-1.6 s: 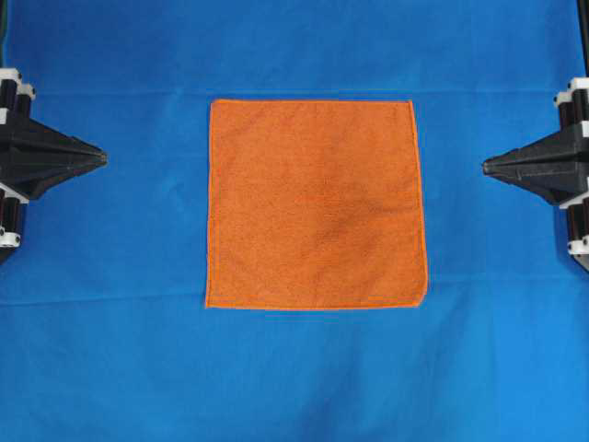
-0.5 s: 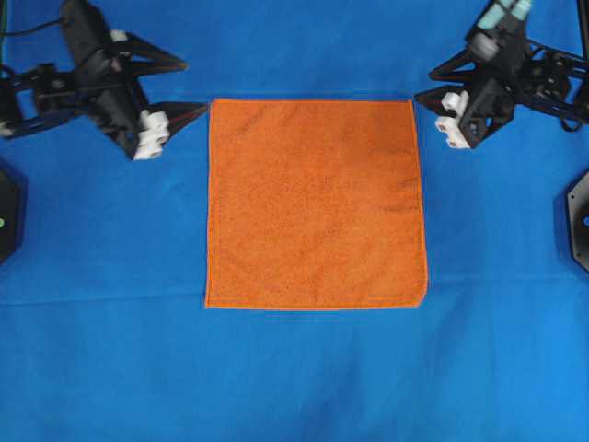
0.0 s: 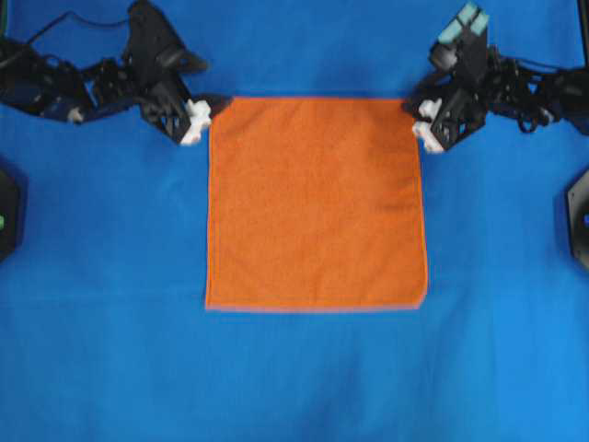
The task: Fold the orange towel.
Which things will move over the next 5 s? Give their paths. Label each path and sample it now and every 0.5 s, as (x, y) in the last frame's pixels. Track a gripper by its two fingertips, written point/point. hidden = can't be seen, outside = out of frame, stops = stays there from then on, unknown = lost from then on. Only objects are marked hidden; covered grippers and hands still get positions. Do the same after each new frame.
orange towel: (316, 204) (315, 202) (315, 200) (314, 197) (313, 193) (312, 222) (311, 239) stops
robot's left gripper: (209, 63)/(236, 105) (224, 93)/(228, 100) (231, 93)/(232, 96) (231, 71)/(233, 74) (229, 93)/(230, 96) (226, 185)/(227, 188) (218, 264)/(218, 268) (223, 274)/(223, 278) (226, 256)/(225, 302) (223, 196)/(226, 245) (221, 166)/(229, 212)
robot's right gripper: (397, 116)/(422, 83) (399, 106)/(408, 95) (407, 111)/(417, 100) (411, 95)/(420, 84) (408, 100)/(417, 88) (400, 192)/(406, 177) (407, 265)/(410, 249) (410, 280)/(412, 264) (406, 297)/(414, 251) (399, 246)/(411, 198) (403, 219)/(419, 174)

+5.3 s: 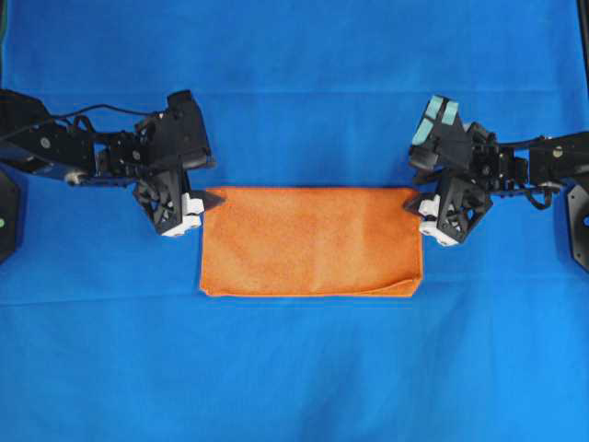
orange towel: (311, 242) (311, 239) (306, 235) (311, 188) (324, 185) (341, 158) (357, 153) (372, 161) (385, 178) (359, 177) (351, 179)
robot's left gripper: (215, 163)/(224, 203) (216, 184)/(218, 193) (212, 183)/(213, 188) (206, 159)/(207, 165) (224, 192)/(224, 197) (294, 247)/(293, 253) (354, 255)/(353, 261) (419, 265)/(417, 271) (396, 270)/(395, 276) (322, 270)/(321, 275) (323, 271)/(322, 277)
robot's right gripper: (402, 218)/(419, 174) (406, 204)/(411, 188) (402, 201)/(408, 185) (418, 175)/(424, 158) (413, 153)/(420, 136) (385, 65)/(395, 49) (345, 33)/(355, 16) (393, 46)/(404, 30) (386, 63)/(396, 48) (330, 69)/(338, 53) (320, 75)/(327, 58)

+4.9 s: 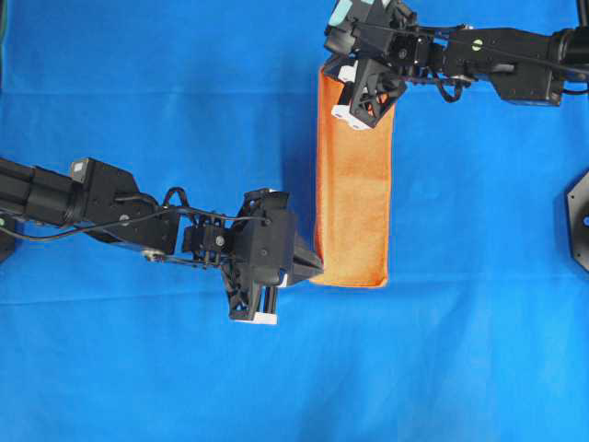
orange towel: (353, 179) (343, 180) (337, 182) (335, 182) (335, 182) (335, 183) (335, 182) (333, 177) (332, 170) (330, 159) (329, 145)
robot's left gripper: (323, 271)/(322, 276) (326, 248)/(319, 301) (287, 199)/(283, 258) (213, 102)/(222, 159) (219, 98)/(228, 155) (271, 48)/(290, 98) (287, 51)/(308, 94) (289, 64)/(300, 85) (296, 83)/(298, 87) (287, 53)/(288, 57) (290, 39)/(291, 43)
robot's right gripper: (321, 74)/(328, 57) (314, 88)/(330, 44) (332, 104)/(347, 54) (418, 149)/(429, 97) (416, 149)/(427, 97) (395, 100)/(416, 58) (374, 104)/(395, 68) (373, 99)/(385, 79) (372, 93)/(379, 80) (371, 63)/(380, 49) (377, 59)/(386, 44)

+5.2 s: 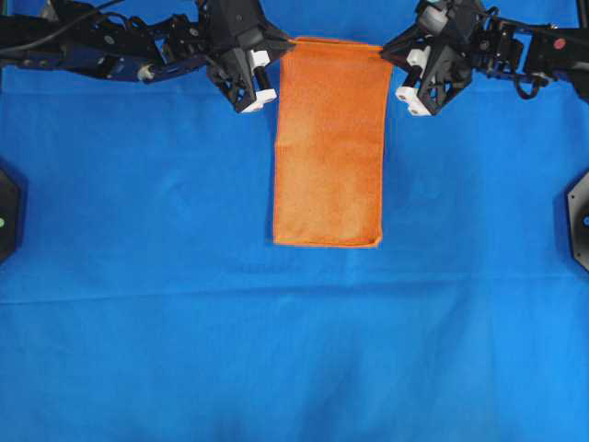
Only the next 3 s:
orange towel: (329, 143) (329, 180) (329, 195) stops
robot's left gripper: (294, 42)/(295, 46) (279, 127)/(280, 131) (280, 200)/(280, 205) (283, 212)/(283, 217) (279, 214)/(275, 255) (233, 193)/(228, 239) (123, 143)/(118, 197)
robot's right gripper: (381, 60)/(390, 44) (377, 139)/(383, 122) (376, 204)/(380, 188) (376, 218)/(380, 201) (376, 250)/(384, 206) (398, 225)/(406, 172) (472, 178)/(481, 118)

